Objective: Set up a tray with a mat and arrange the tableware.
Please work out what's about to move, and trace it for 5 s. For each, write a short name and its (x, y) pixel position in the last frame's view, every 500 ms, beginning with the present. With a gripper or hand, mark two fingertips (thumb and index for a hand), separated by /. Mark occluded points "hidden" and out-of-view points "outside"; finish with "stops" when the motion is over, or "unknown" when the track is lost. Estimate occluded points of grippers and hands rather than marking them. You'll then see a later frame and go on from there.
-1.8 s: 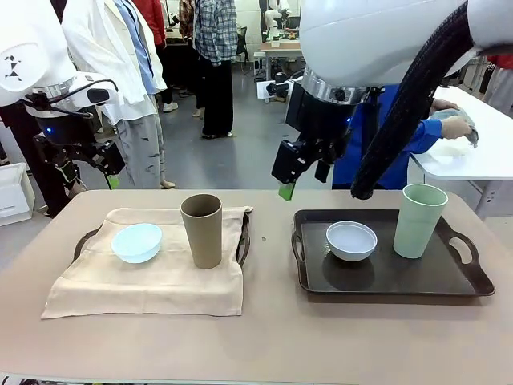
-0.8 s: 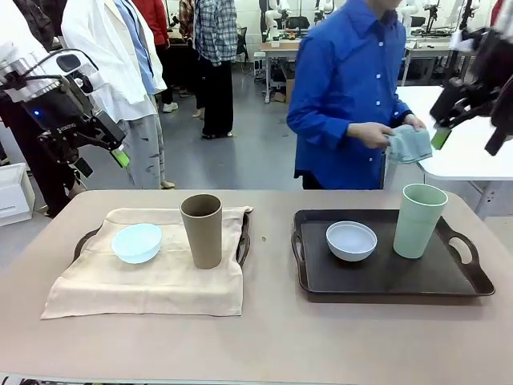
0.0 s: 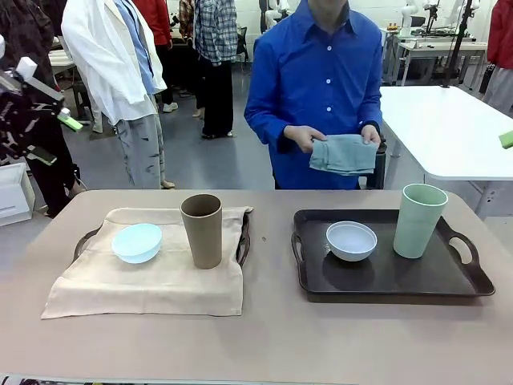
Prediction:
teal cloth mat: (344, 154) (347, 159) (355, 162) (363, 166) (364, 165) (354, 163) (344, 161) (337, 152) (345, 150) stops
hand on the left: (326, 139)/(316, 148) (329, 142)/(317, 150) (336, 145)/(323, 153) (344, 148)/(330, 156) (345, 147)/(330, 155) (334, 144)/(321, 152) (329, 139)/(317, 147) (335, 123)/(329, 132) (348, 123)/(339, 131) (350, 123)/(347, 132) (350, 124)/(349, 132)
hand on the right: (366, 143)/(376, 147) (375, 146)/(384, 152) (385, 149)/(393, 155) (394, 152)/(402, 158) (396, 151)/(403, 157) (389, 146)/(394, 155) (374, 152)/(381, 160) (368, 153)/(365, 160) (350, 120)/(356, 133) (347, 118)/(354, 128) (354, 124)/(358, 132)
robot's left gripper: (78, 132)/(54, 161) (60, 134)/(37, 166) (64, 140)/(41, 172) (45, 148)/(27, 187) (32, 126)/(21, 167) (37, 124)/(28, 163) (36, 124)/(27, 164) (36, 124)/(27, 164) (69, 123)/(54, 159) (136, 127)/(108, 145) (203, 156)/(169, 163)
robot's right gripper: outside/(505, 145) outside outside outside outside outside outside outside outside outside outside

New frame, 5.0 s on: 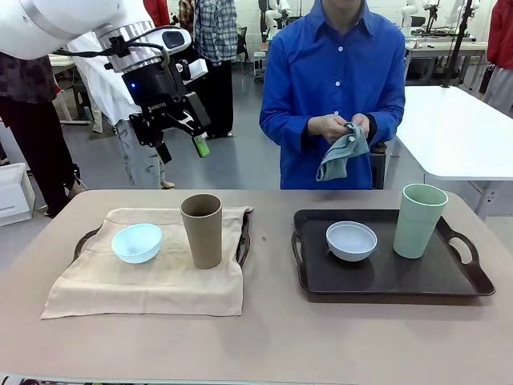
teal cloth mat: (344, 153) (344, 152) (345, 151) (349, 154) (353, 156) (341, 145) (335, 138) (340, 137) (343, 137) stops
hand on the left: (350, 124)/(349, 132) (344, 123)/(344, 131) (339, 122)/(340, 130) (326, 122)/(326, 130) (316, 117)/(313, 125) (339, 88)/(333, 95) (351, 72)/(344, 78) (348, 74)/(344, 81) (346, 75)/(343, 83) (343, 75)/(341, 82) (339, 74)/(339, 82)
hand on the right: (354, 124)/(358, 132) (359, 127)/(362, 136) (364, 130)/(365, 139) (379, 145)/(382, 152) (393, 159)/(398, 163) (375, 134)/(376, 139) (363, 113)/(361, 119) (358, 100)/(354, 106) (355, 93)/(350, 100) (353, 99)/(349, 106) (350, 106)/(348, 114)
robot's left gripper: (203, 156)/(169, 163) (192, 153)/(158, 161) (259, 149)/(223, 154) (306, 160)/(268, 161) (315, 173)/(278, 171) (316, 172)/(278, 171) (335, 191)/(295, 188) (338, 212)/(299, 210) (340, 212)/(302, 210) (341, 212)/(302, 210) (346, 220)/(308, 219)
robot's right gripper: outside outside outside (504, 165)/outside (491, 176)/outside (494, 175)/outside (487, 185)/outside (447, 186)/(470, 205) (445, 188)/(467, 207) (440, 195)/(463, 213) (432, 200)/(451, 217)

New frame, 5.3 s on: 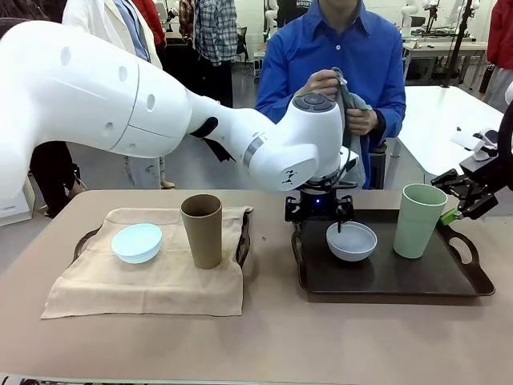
pale lavender bowl: (351, 241) (351, 241) (351, 241) (351, 241) (351, 241) (351, 241) (352, 238) (355, 225) (372, 180) (378, 171) (379, 172)
tall light green cup: (419, 221) (415, 219) (410, 218) (407, 219) (406, 221) (405, 221) (405, 221) (421, 202) (461, 162) (473, 150) (476, 147)
teal cloth mat: (346, 136) (350, 141) (349, 145) (347, 144) (345, 142) (348, 152) (348, 161) (344, 138) (342, 145) (370, 178) (399, 213)
hand on the left: (337, 74)/(338, 82) (338, 103)/(340, 111) (347, 106)/(348, 114) (343, 103)/(343, 111) (330, 100)/(327, 109) (306, 111)/(302, 120) (288, 124)/(282, 130) (283, 81)/(287, 86) (273, 90)/(277, 96) (288, 147)/(294, 156) (306, 206)/(311, 220)
hand on the right: (348, 111)/(347, 118) (358, 107)/(355, 114) (355, 112)/(352, 118) (354, 119)/(354, 125) (357, 126)/(362, 132) (383, 125)/(388, 131) (400, 122)/(408, 128) (410, 89)/(402, 99) (420, 89)/(406, 99) (452, 147)/(452, 154) (484, 209)/(498, 216)
robot's left gripper: (339, 230)/(302, 229) (344, 233)/(307, 233) (346, 235)/(310, 235) (347, 236)/(311, 237) (343, 239)/(321, 239) (337, 241)/(320, 241) (331, 240)/(329, 240) (330, 232)/(328, 232) (343, 177)/(341, 177) (345, 171)/(342, 171) (349, 172)/(347, 172)
robot's right gripper: (422, 204)/(441, 222) (413, 211)/(433, 228) (402, 213)/(422, 230) (395, 218)/(417, 236) (393, 231)/(402, 239) (393, 229)/(404, 238) (392, 225)/(411, 240) (401, 211)/(421, 227) (441, 163)/(468, 184) (456, 147)/(485, 172) (452, 152)/(480, 177)

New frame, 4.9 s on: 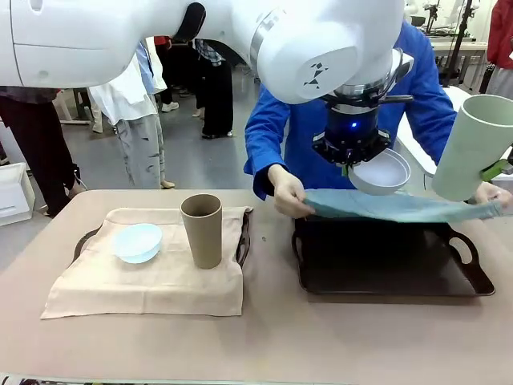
pale lavender bowl: (379, 172) (379, 172) (379, 172) (379, 172) (379, 172) (379, 172) (374, 182) (363, 203) (359, 214) (356, 225) (353, 232)
tall light green cup: (476, 147) (476, 146) (476, 146) (476, 146) (476, 146) (476, 146) (471, 160) (457, 189) (446, 198) (435, 208) (425, 217)
teal cloth mat: (399, 207) (398, 236) (396, 265) stops
hand on the left: (305, 199)/(313, 212) (308, 236)/(304, 253) (310, 274)/(294, 294) (304, 207)/(293, 216) (302, 188)/(293, 194) (295, 176)/(290, 181) (286, 192)/(280, 201) (288, 190)/(282, 199) (278, 189)/(273, 199) (269, 189)/(264, 198) (263, 188)/(257, 198)
hand on the right: (483, 202)/(497, 208) (486, 237)/(504, 249) (489, 271)/(511, 290) (434, 209)/(444, 215) (409, 181)/(413, 189) (386, 162)/(385, 172) (384, 186)/(388, 195) (385, 190)/(389, 199) (376, 190)/(380, 199) (366, 190)/(370, 198) (360, 190)/(364, 198)
robot's left gripper: (349, 172)/(347, 172) (349, 172)/(346, 172) (349, 172)/(346, 172) (349, 172)/(346, 172) (349, 172)/(346, 172) (349, 172)/(346, 172) (347, 176)/(344, 176) (336, 209)/(334, 209) (330, 228)/(328, 228) (330, 229)/(328, 229) (330, 232)/(328, 232)
robot's right gripper: (452, 152)/(480, 177) (452, 152)/(480, 176) (452, 152)/(480, 176) (452, 152)/(480, 176) (452, 152)/(480, 176) (452, 152)/(480, 176) (449, 159)/(477, 183) (432, 193)/(458, 216) (419, 206)/(443, 226) (413, 212)/(437, 232) (407, 221)/(429, 240)

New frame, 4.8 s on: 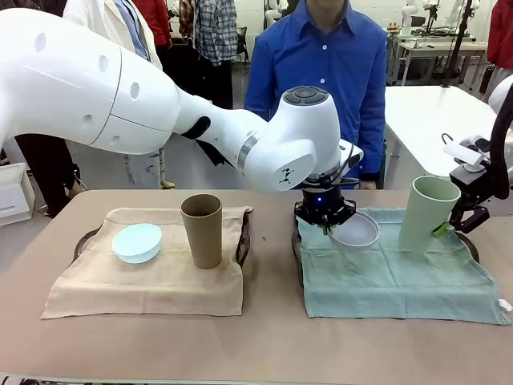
tall light green cup: (428, 213) (422, 222) stops
robot's left gripper: (330, 232)/(328, 232) (329, 234)/(327, 233) (329, 236)/(327, 236) (340, 238)/(315, 238) (346, 234)/(319, 234) (354, 221)/(315, 223) (343, 197)/(300, 194) (309, 164)/(262, 151) (299, 145)/(250, 132) (301, 150)/(253, 137) (301, 150)/(252, 136)
robot's right gripper: (410, 216)/(433, 235) (405, 224)/(427, 243) (406, 223)/(428, 242) (408, 221)/(432, 242) (415, 215)/(432, 233) (439, 209)/(456, 226) (482, 186)/(485, 193) (506, 172)/(485, 169) outside/(500, 162) outside/(496, 164) outside/(501, 162)

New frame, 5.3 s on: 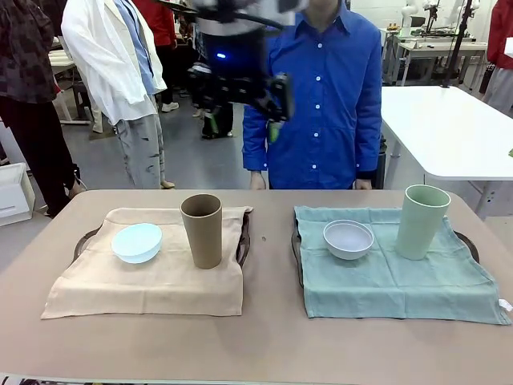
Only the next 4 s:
robot's left gripper: (268, 138)/(219, 129) (182, 123)/(131, 124) (92, 92)/(40, 109) (110, 99)/(58, 115) (75, 111)/(46, 143) (21, 90)/(6, 137) (4, 114)/outside (3, 116)/outside outside

